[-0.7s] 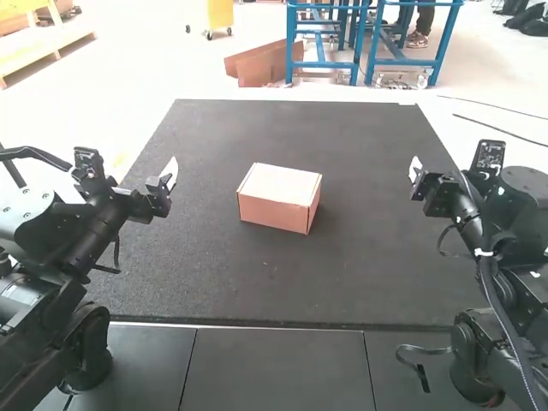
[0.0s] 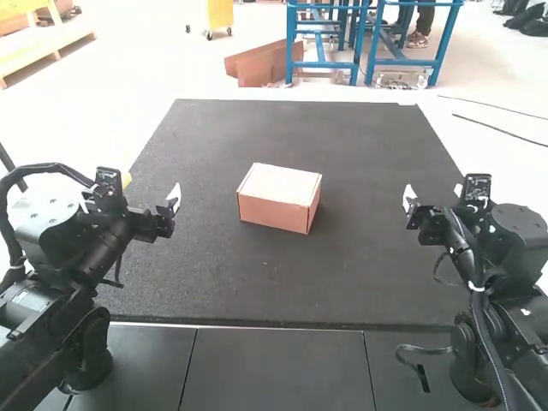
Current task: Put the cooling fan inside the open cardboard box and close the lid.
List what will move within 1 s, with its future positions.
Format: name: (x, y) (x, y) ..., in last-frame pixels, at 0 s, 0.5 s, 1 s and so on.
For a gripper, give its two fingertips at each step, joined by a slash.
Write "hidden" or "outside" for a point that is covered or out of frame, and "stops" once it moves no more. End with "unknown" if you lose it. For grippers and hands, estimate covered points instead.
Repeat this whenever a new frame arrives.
robot's left gripper: (131, 183)/(177, 190) (126, 186)/(171, 187) (112, 187)/(157, 183)
robot's right gripper: (409, 192)/(455, 190) (411, 196)/(456, 197) (426, 194)/(472, 201)

